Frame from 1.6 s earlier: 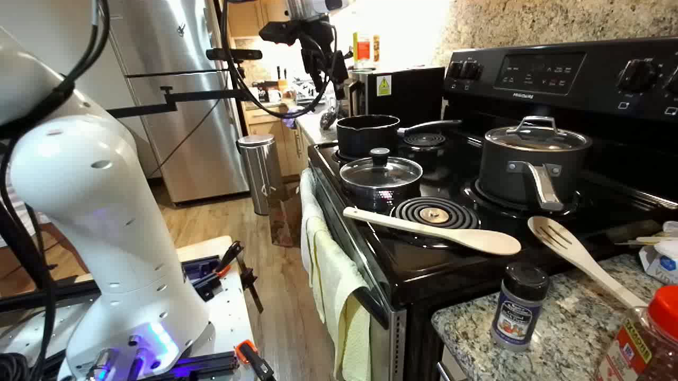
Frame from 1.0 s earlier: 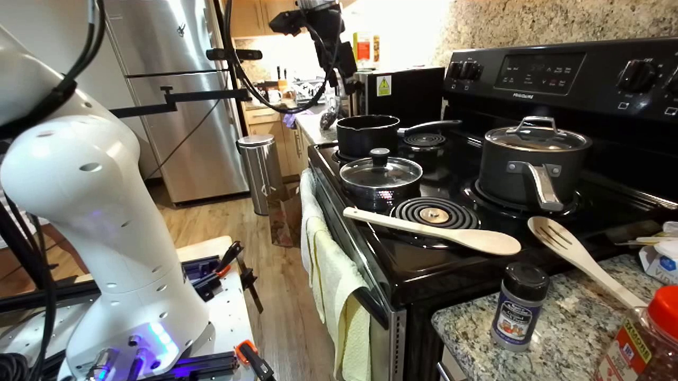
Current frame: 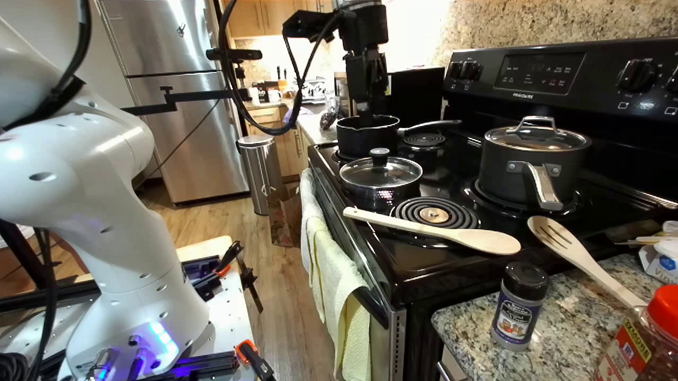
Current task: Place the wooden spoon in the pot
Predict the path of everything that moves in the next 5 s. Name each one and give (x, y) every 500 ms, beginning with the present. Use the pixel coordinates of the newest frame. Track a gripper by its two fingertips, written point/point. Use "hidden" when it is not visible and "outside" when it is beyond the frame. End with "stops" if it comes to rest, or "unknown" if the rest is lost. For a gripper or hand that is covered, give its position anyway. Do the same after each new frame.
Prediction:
solid wooden spoon: (436, 232) (436, 232) (436, 232) (436, 232) (436, 231) (435, 229) (434, 219) (414, 171) (388, 133) (387, 102) (386, 99)
gripper: (368, 125)/(381, 114) (358, 168)/(379, 153) (353, 202)/(378, 182) (361, 218)/(387, 197) (360, 236)/(384, 218) (365, 234)/(378, 226) (370, 220)/(378, 214) (343, 163)/(349, 159) (330, 146)/(337, 143) (335, 114)/(336, 113) (335, 110)/(336, 110)

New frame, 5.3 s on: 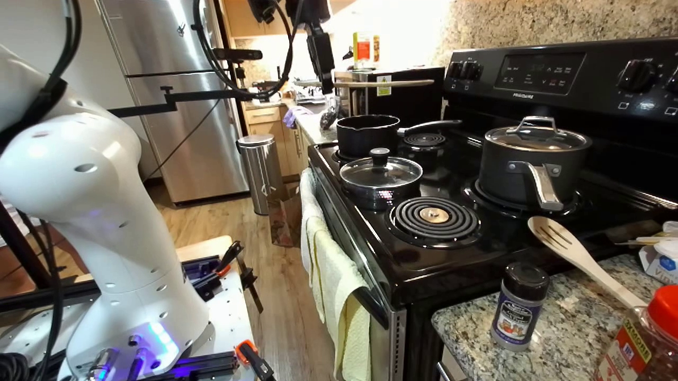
solid wooden spoon: (368, 84) (346, 74) (343, 74) (346, 86) (348, 92) (361, 96) (368, 98) (358, 97) (356, 103) (357, 112) (358, 118)
gripper: (330, 94)/(328, 94) (319, 82)/(315, 82) (318, 81)/(313, 81) (328, 86)/(320, 85) (331, 92)/(323, 90) (360, 93)/(351, 92) (367, 92)/(356, 92) (361, 88)/(350, 88) (367, 92)/(356, 91) (363, 115)/(353, 114) (362, 123)/(353, 123)

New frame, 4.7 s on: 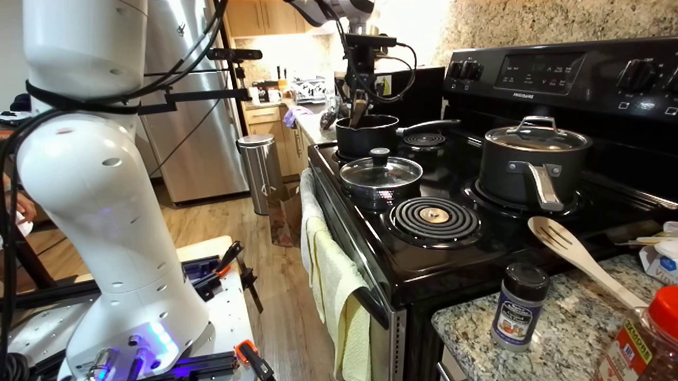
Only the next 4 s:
gripper: (363, 119)/(353, 118) (363, 124)/(353, 123) (365, 117)/(341, 115) (366, 90)/(337, 85) (377, 67)/(347, 62) (397, 59)/(366, 59) (424, 55)/(393, 62) (424, 55)/(395, 66) (400, 74)/(373, 84)

